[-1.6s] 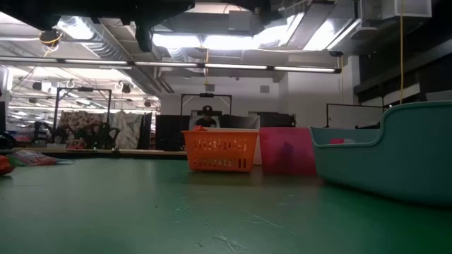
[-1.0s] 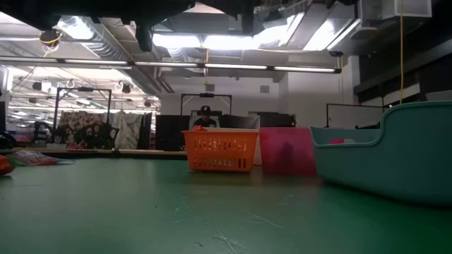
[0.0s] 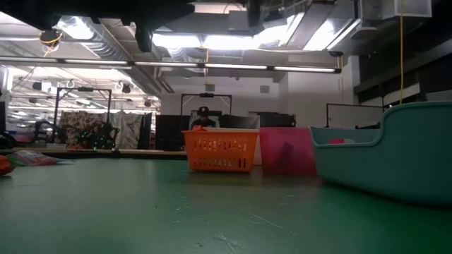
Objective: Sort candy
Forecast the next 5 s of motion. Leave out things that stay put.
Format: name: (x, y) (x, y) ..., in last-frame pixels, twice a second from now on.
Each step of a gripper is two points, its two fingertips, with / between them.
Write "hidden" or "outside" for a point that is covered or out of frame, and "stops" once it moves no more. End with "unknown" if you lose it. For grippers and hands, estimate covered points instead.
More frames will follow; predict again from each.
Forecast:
multicolored candy packet: (38, 158) (38, 158) (38, 158) (38, 158) (38, 158) (38, 158) (38, 157) (39, 155) (57, 152) (132, 110) (217, 85)
robot's left gripper: (195, 5)/outside (195, 11)/(195, 1) (193, 8)/outside (167, 24)/(166, 16) (142, 48)/(142, 40) (78, 119)/(81, 113) (62, 145)/(68, 144) (47, 162)/(52, 165) (59, 164)/(60, 164) (158, 109)/(158, 109) (221, 67)/(221, 67)
robot's right gripper: outside (253, 52)/(253, 53) (295, 102)/(295, 102) (297, 104)/(300, 104) (296, 104)/(301, 104) (295, 103)/(300, 104) (295, 103)/(300, 104) (295, 103)/(300, 104) (290, 99)/(294, 103) (279, 88)/(283, 95) (273, 83)/(276, 91)

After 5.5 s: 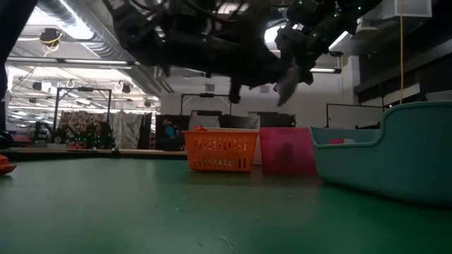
multicolored candy packet: (288, 84) (308, 104) hidden hidden hidden hidden hidden hidden hidden hidden hidden
orange candy packet: (4, 165) (4, 165) (4, 165) (4, 165) (4, 165) (4, 165) (4, 165) (5, 165) (7, 164) (11, 164) (26, 163)
robot's left gripper: (293, 71)/(293, 71) (301, 80)/(306, 75) (291, 79)/(297, 72) (218, 66)/(219, 57) (103, 65)/(93, 50) (35, 97)/(2, 74) outside outside outside outside (16, 170)/outside
robot's right gripper: (271, 82)/(275, 89) (271, 82)/(275, 89) (271, 82)/(275, 90) (271, 82)/(275, 89) (271, 82)/(275, 89) (271, 82)/(275, 89) (288, 21)/(287, 25) (332, 6)/(331, 8) (365, 26)/(364, 28) (374, 40)/(373, 41) (366, 38)/(365, 40)

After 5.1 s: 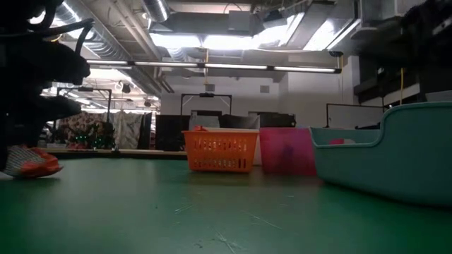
orange candy packet: (30, 162) (63, 165) (96, 168) (103, 169) (103, 169) (103, 169) (103, 169) (103, 169) (103, 169) (109, 166) (147, 146)
robot's left gripper: (17, 170)/outside (46, 157)/(26, 155) (121, 119)/(112, 110) (152, 94)/(144, 82) (123, 133)/(122, 111) (108, 137)/(128, 111) (109, 130)/(136, 105) (86, 164)/(117, 149) (94, 180)/(124, 167) (100, 179)/(116, 172) (157, 146)/(165, 137)
robot's right gripper: (362, 47)/(361, 48) (351, 67)/(350, 68) (350, 73)/(349, 74) stops

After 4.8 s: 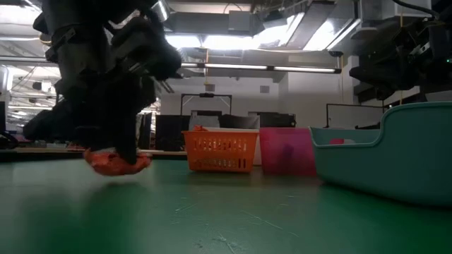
orange candy packet: (117, 162) (192, 124) (235, 112) hidden hidden hidden hidden hidden hidden hidden hidden
robot's left gripper: (116, 172)/(126, 166) (235, 93)/(240, 84) (235, 110)/(241, 101) (230, 109)/(238, 101) (198, 41)/(198, 39) (136, 8)/(136, 8) (112, 28)/(111, 28) (104, 37)/(103, 37) (114, 57)/(114, 57) (110, 55)/(110, 55) (110, 55)/(110, 55)

